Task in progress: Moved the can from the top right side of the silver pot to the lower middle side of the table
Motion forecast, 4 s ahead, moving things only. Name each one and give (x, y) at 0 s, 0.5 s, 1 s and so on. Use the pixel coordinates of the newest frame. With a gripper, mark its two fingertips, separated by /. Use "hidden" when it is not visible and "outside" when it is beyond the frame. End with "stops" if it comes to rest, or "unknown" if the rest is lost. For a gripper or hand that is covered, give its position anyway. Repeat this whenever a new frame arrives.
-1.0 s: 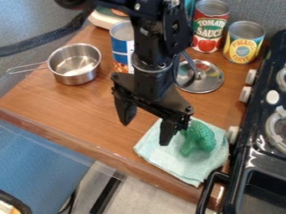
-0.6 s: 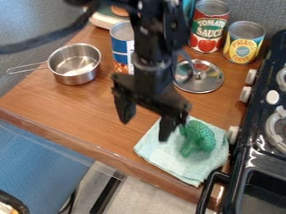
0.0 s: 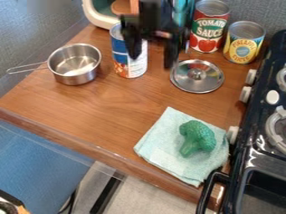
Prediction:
blue and white can: (130, 50) (130, 50) (130, 50) (130, 50) (129, 52) (128, 57) (123, 72) (117, 90) (113, 101)
black robot gripper: (135, 59)/(168, 69) (131, 26)/(162, 32) (122, 23)/(152, 29) (125, 18)/(154, 23) (124, 27)/(154, 32) (121, 43)/(151, 50) (116, 57)/(146, 65) (109, 70)/(141, 79) (105, 78)/(138, 88)

